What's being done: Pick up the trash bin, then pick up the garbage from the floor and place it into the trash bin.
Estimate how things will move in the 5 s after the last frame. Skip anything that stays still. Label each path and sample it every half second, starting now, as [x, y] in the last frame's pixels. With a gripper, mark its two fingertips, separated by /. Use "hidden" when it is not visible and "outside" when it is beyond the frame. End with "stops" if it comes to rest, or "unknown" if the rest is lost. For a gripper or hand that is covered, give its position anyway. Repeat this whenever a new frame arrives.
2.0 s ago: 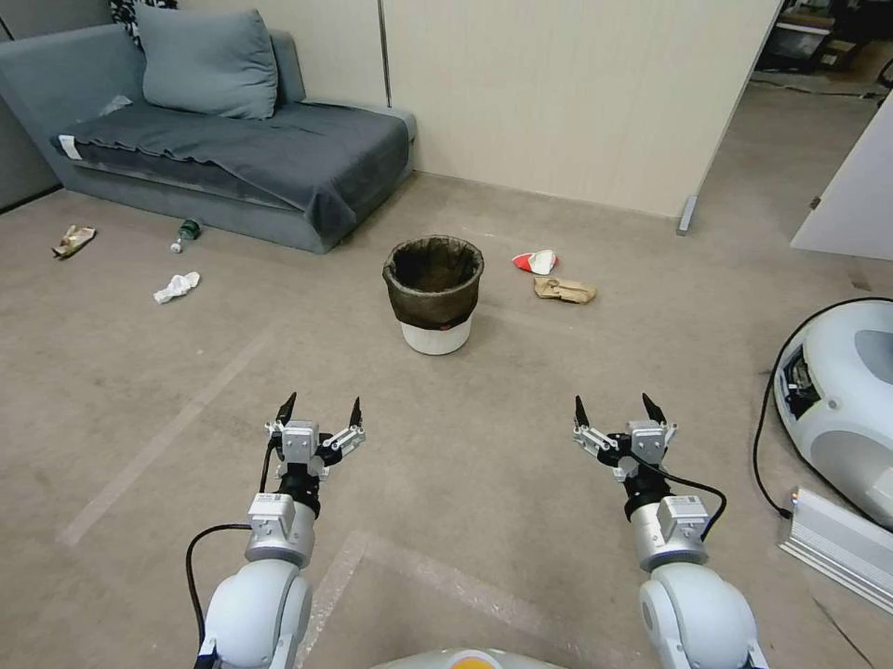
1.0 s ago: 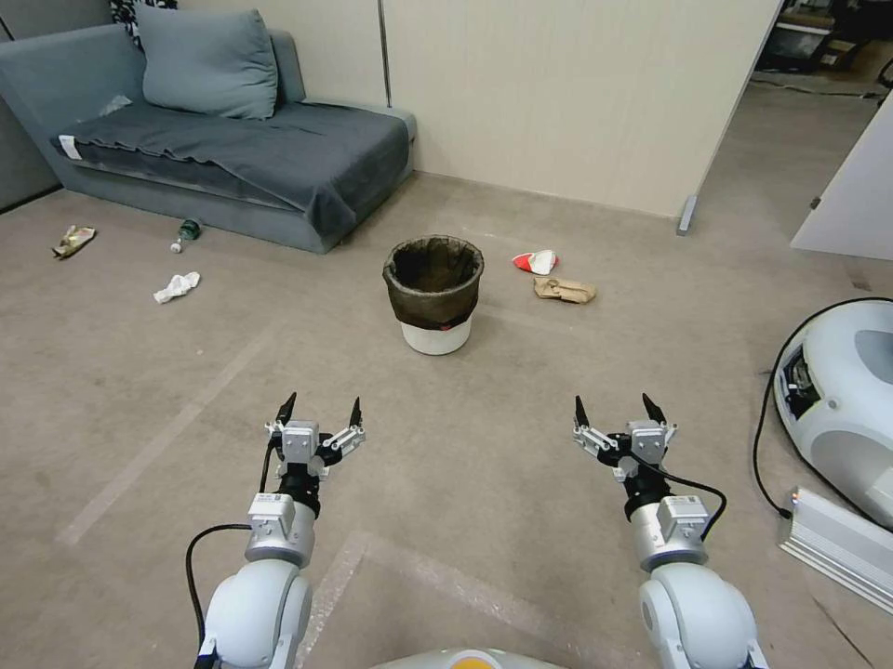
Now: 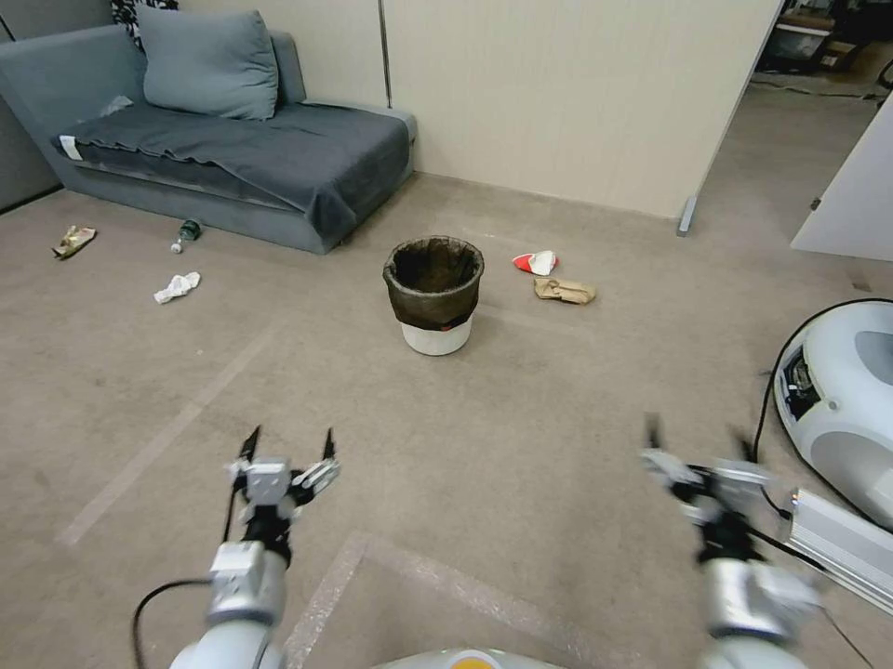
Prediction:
white trash bin with black liner: [434, 294] [434, 294] [434, 294] [434, 294] [433, 310] [431, 329] [430, 348] [427, 388] [424, 427] [421, 467] [423, 464]
brown paper bag: [564, 290] [564, 290] [564, 290] [564, 290] [568, 303] [573, 319] [578, 336] [587, 367] [597, 397] [607, 428] [606, 425]
crushed red and white paper cup: [536, 262] [536, 262] [536, 262] [536, 262] [539, 273] [542, 286] [546, 300] [552, 325] [559, 351] [565, 376] [564, 375]
robot's left gripper: [254, 432]/[326, 432] [222, 448]/[301, 444] [223, 444]/[302, 440] [223, 438]/[302, 435] [224, 439]/[303, 436] [226, 442]/[304, 439] [226, 442]/[303, 439] [225, 442]/[303, 439] [225, 442]/[303, 439] [231, 443]/[307, 440] [285, 431]/[353, 432]
robot's right gripper: [748, 430]/[664, 416] [766, 433]/[678, 417] [751, 433]/[666, 420] [740, 436]/[657, 424] stops

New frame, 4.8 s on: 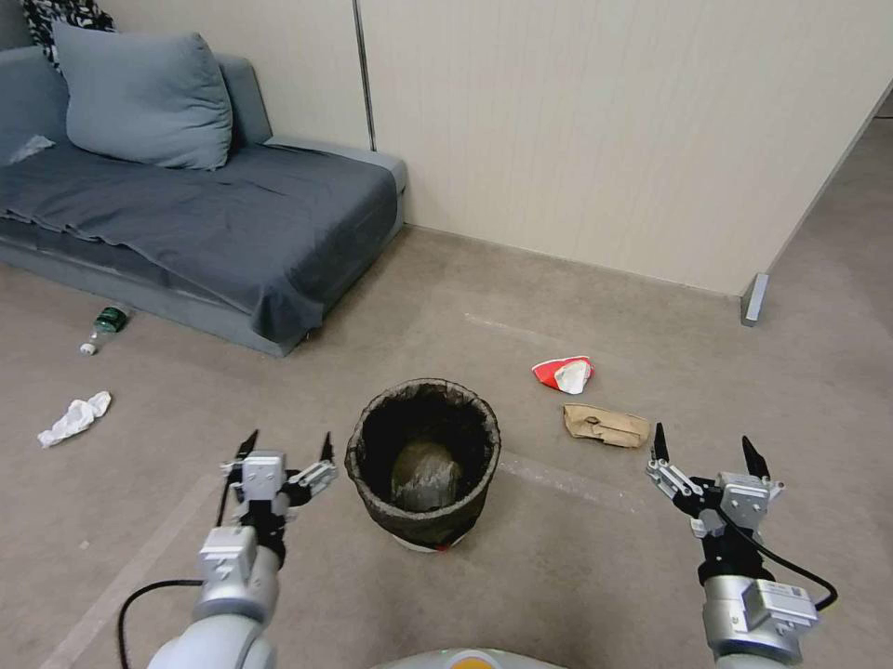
white trash bin with black liner: [423, 464] [423, 464] [423, 464] [419, 464] [416, 465] [423, 465] [425, 457] [410, 430] [393, 401] stops
robot's left gripper: [253, 434]/[325, 434] [314, 429]/[377, 433] [331, 414]/[388, 418] [326, 425]/[381, 427] [340, 434]/[393, 437] [354, 432]/[380, 433] [361, 429]/[366, 430] [340, 402]/[344, 402] [316, 366]/[320, 366] [319, 365]/[324, 366] [323, 368]/[327, 368]
robot's right gripper: [745, 439]/[661, 426] [748, 443]/[664, 428] [751, 448]/[668, 432] [745, 453]/[664, 437] [737, 456]/[658, 442] [732, 455]/[653, 441] [727, 453]/[648, 440] [737, 443]/[656, 429] [741, 438]/[659, 424] stops

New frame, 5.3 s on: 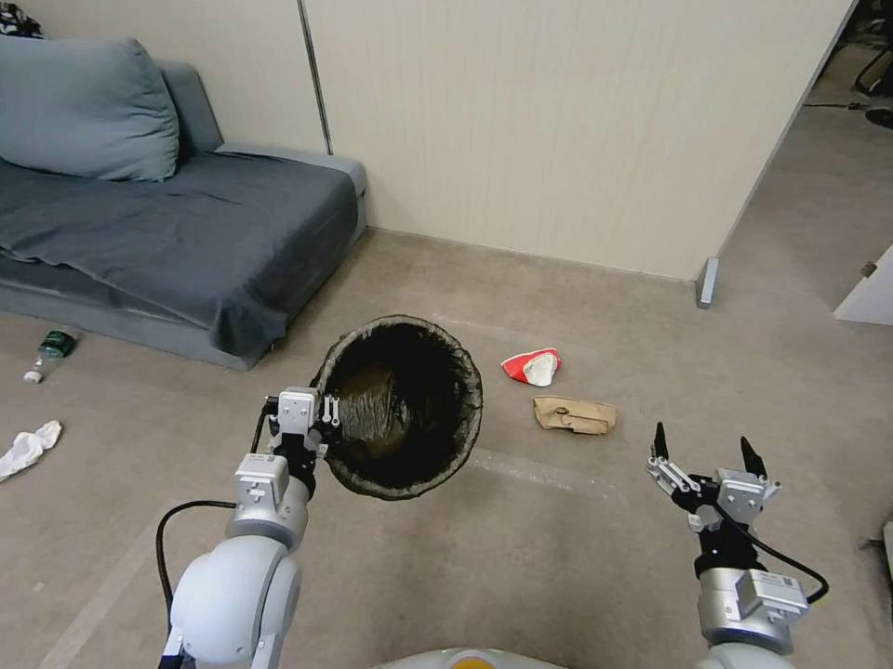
brown paper bag: [575, 415] [575, 417] [576, 433] [590, 488] [605, 547] [610, 565] stops
crushed red and white paper cup: [532, 367] [532, 368] [533, 381] [540, 423] [548, 469] [550, 482] stops
robot's right gripper: [743, 440]/[661, 425] [744, 440]/[662, 426] [746, 442]/[663, 427] [744, 442]/[662, 428] [742, 442]/[661, 429] [675, 450]/[616, 462] [670, 471]/[623, 497] [664, 525]/[627, 564] [644, 542]/[611, 583] stops

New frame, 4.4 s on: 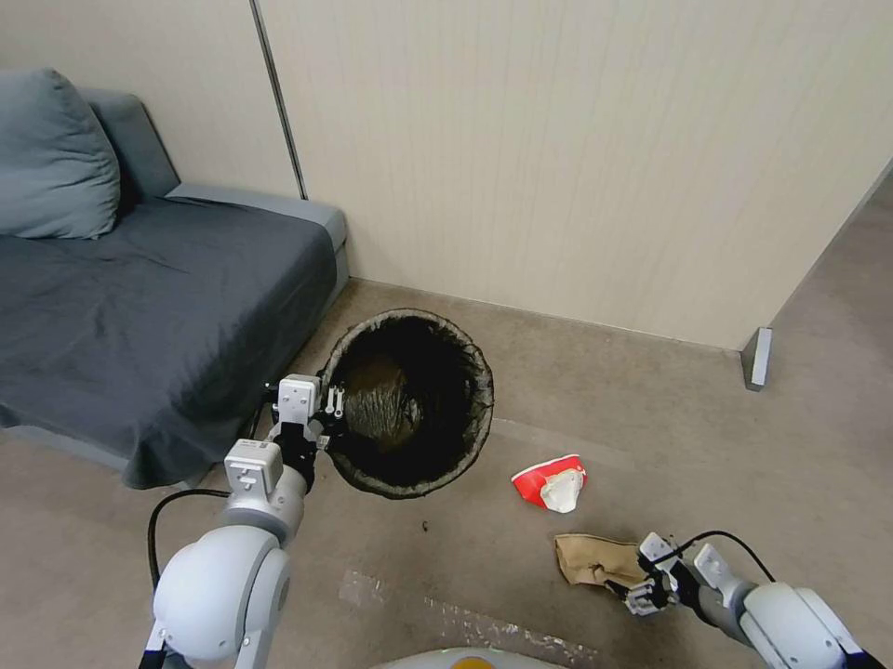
robot's right gripper: [644, 541]/[611, 582] [645, 541]/[611, 581] [635, 540]/[602, 580] [617, 544]/[583, 582] [615, 545]/[581, 582] [615, 545]/[581, 582] [614, 545]/[580, 582] [614, 545]/[580, 582] [625, 538]/[590, 577] [629, 543]/[593, 581] [629, 549]/[594, 586]

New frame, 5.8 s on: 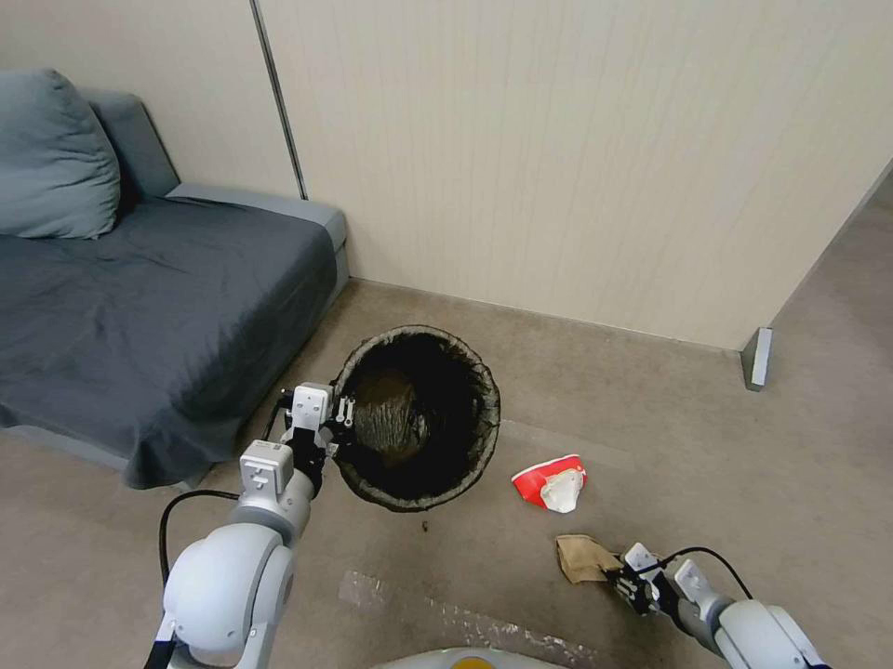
brown paper bag: [606, 565] [611, 520] [614, 461] [594, 352] [523, 297] [431, 361] [415, 377] [400, 430] [395, 442] stops
robot's left gripper: [347, 373]/[350, 374] [346, 371]/[350, 372] [348, 375]/[351, 375] [348, 379]/[351, 380] [355, 383]/[358, 383] [359, 381]/[362, 381] [363, 382]/[366, 383] [360, 380]/[363, 381] [360, 380]/[363, 381] [356, 379]/[360, 380] [353, 377]/[356, 378]
robot's right gripper: [617, 559]/[605, 572] [610, 560]/[610, 560] [623, 478]/[623, 478] [604, 362]/[604, 362] [532, 321]/[532, 321] [427, 385]/[427, 386] [433, 386]/[421, 396] [466, 360]/[424, 389] [512, 332]/[453, 371] [610, 282]/[550, 301] [622, 352]/[570, 348]

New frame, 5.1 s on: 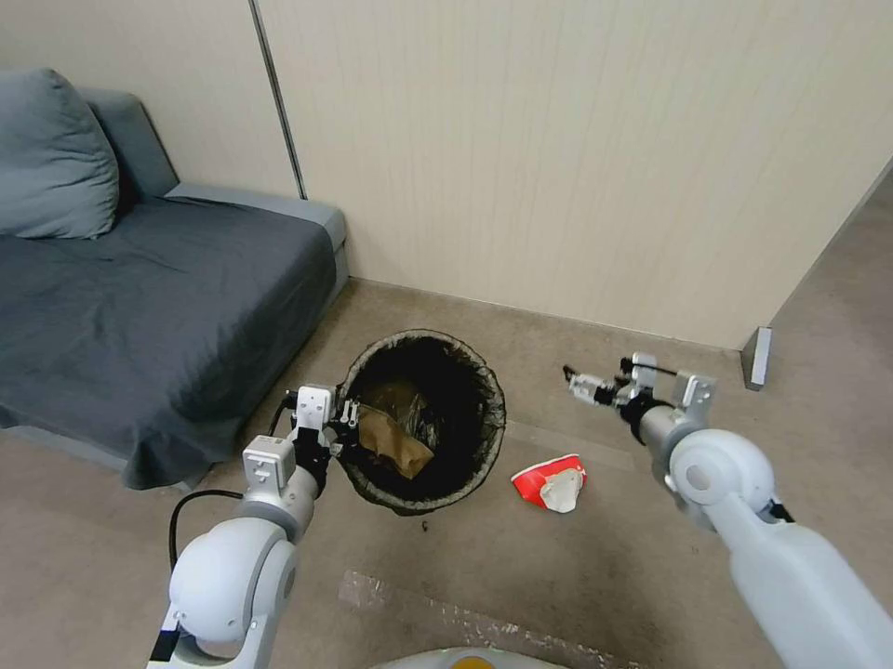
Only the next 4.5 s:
white trash bin with black liner: [421, 422] [422, 424] [423, 426] [427, 430] [428, 432] [428, 433] [428, 433] [431, 433] stops
brown paper bag: [392, 439] [393, 442] [394, 444] [397, 447] [399, 449] [399, 449] [399, 450] [402, 448] stops
crushed red and white paper cup: [550, 482] [550, 482] [550, 482] [550, 482] [550, 482] [549, 482] [549, 482] [566, 473] [591, 424] [563, 363]
robot's right gripper: [618, 369]/[568, 360] [592, 438]/[548, 416] [593, 477]/[550, 449] [589, 481]/[546, 454] [586, 490]/[543, 463] [578, 495]/[547, 474] [571, 491]/[554, 479] [578, 464]/[576, 463] [601, 433]/[601, 433] [597, 335]/[596, 335]

